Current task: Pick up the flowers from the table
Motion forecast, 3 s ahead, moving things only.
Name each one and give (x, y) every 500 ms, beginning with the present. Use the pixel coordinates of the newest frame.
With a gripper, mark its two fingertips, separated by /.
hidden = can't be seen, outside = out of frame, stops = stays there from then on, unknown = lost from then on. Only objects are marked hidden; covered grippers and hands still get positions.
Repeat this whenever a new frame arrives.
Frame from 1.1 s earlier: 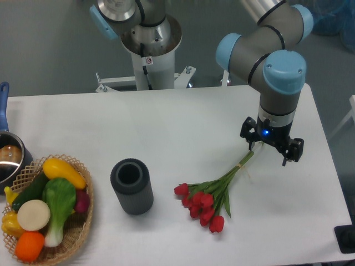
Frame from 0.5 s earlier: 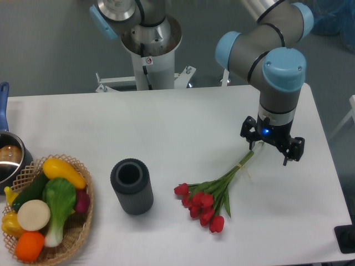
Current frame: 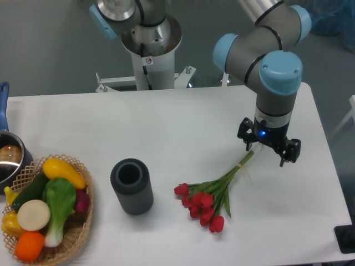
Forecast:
red tulip bouquet: (213, 194) (213, 194) (213, 194) (213, 194) (214, 194) (216, 193) (231, 189)
gripper: (281, 162)/(250, 148) (266, 176)/(236, 161) (248, 191)/(220, 175) (230, 193)/(205, 175) (224, 196)/(207, 182) (221, 190)/(215, 187) (235, 184)/(231, 182)

